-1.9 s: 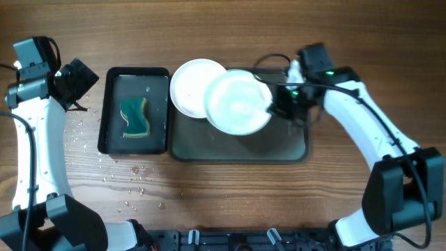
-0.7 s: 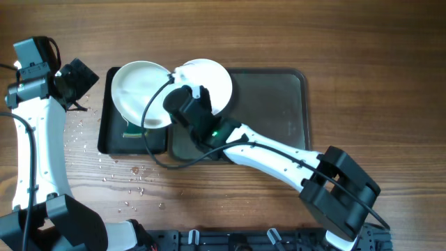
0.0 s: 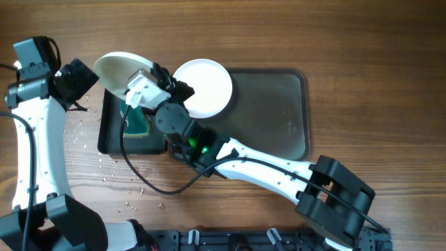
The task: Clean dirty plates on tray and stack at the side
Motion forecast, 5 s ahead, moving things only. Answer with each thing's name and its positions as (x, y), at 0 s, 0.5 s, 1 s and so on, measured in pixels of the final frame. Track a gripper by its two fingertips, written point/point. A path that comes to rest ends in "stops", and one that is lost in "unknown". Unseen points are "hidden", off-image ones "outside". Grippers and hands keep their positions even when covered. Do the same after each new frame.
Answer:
white plate: (126, 79) (129, 78) (130, 76) (140, 72) (180, 65) (208, 77) (206, 84) (205, 89) (204, 89) (200, 89) (200, 89)
robot's right gripper: (154, 64)/(154, 64) (151, 62)/(151, 62) (151, 61)/(151, 61) (166, 56)/(166, 56) (214, 51)/(214, 51) (240, 72)/(240, 72) (236, 80)/(237, 80) (226, 83)/(242, 85) (230, 88)/(232, 88) (222, 88)/(233, 90) (233, 95)/(240, 95)

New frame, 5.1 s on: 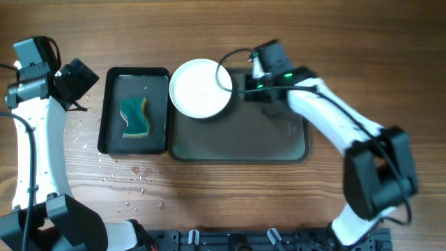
robot's right gripper: (240, 90)/(251, 91) (282, 76)/(313, 82) (282, 75)/(313, 82) (283, 73)/(314, 79) (303, 54)/(341, 58) (355, 80)/(404, 82) (368, 133)/(416, 136) (342, 122)/(387, 116) (319, 128)/(355, 126) stops

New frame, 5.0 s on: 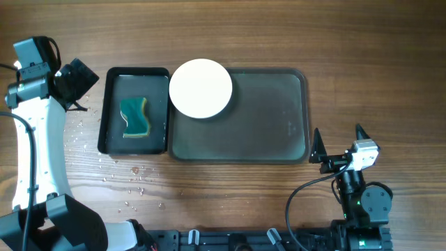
robot's left gripper: (60, 103)/(87, 77) (60, 104)/(87, 77) (24, 97)/(55, 64) (11, 117)/(46, 82) (61, 159)/(96, 134) (86, 162)/(118, 145) (83, 125)/(118, 121) (110, 134)/(139, 126) (112, 134)/(149, 132) (109, 134)/(147, 133) (105, 135)/(144, 132)

